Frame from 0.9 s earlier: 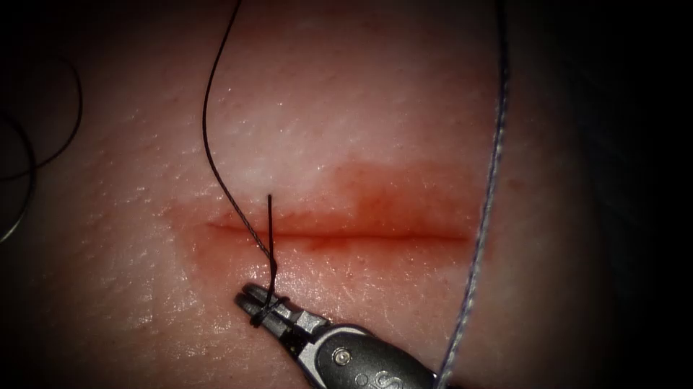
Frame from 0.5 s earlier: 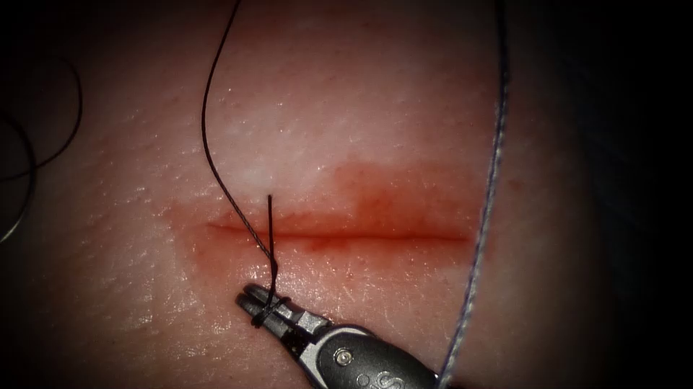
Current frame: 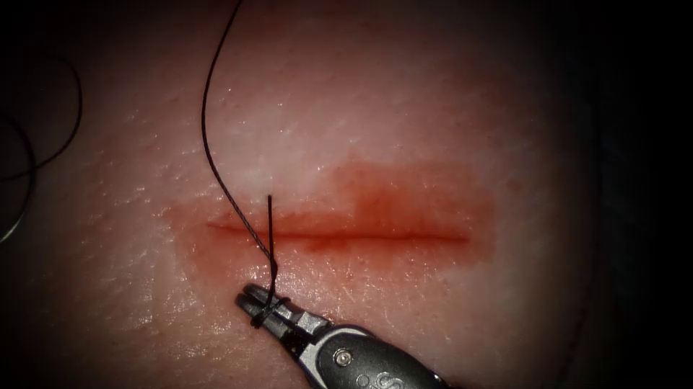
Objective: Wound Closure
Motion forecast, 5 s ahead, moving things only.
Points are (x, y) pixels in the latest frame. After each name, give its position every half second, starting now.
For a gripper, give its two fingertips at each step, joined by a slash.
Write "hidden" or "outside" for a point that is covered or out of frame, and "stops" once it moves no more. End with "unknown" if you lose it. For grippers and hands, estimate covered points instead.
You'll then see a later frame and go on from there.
black suture thread: (222, 184) (222, 184) (222, 184) (222, 184) (222, 184) (223, 184) (232, 182) (246, 182) (258, 175) (267, 164) (271, 163)
left gripper: outside outside (250, 116)/(217, 8) (231, 154)/(200, 46) (232, 153)/(202, 88) (235, 147)/(214, 98) (245, 121)/(237, 101) (260, 57)/(258, 52) outside outside outside
right gripper: (238, 299)/(247, 286) (237, 300)/(246, 287) (237, 301)/(246, 288) (236, 302)/(244, 289) (234, 302)/(243, 289) (234, 303)/(243, 290) (234, 303)/(243, 290) (231, 312)/(240, 299) (230, 306)/(239, 293) (232, 285)/(240, 272) (229, 299)/(238, 285)

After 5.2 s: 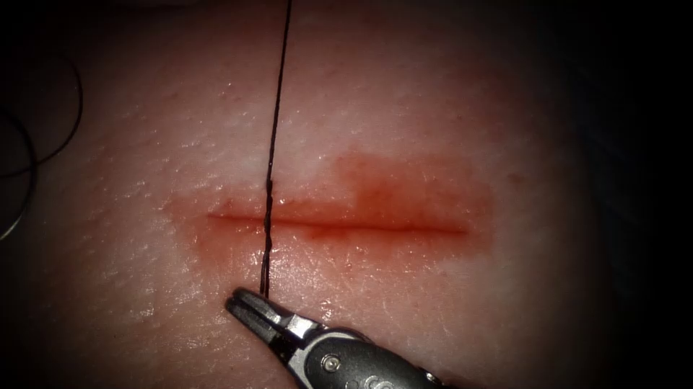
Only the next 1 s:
right gripper: (227, 305)/(237, 291) (217, 332)/(226, 319) (211, 343)/(221, 330)

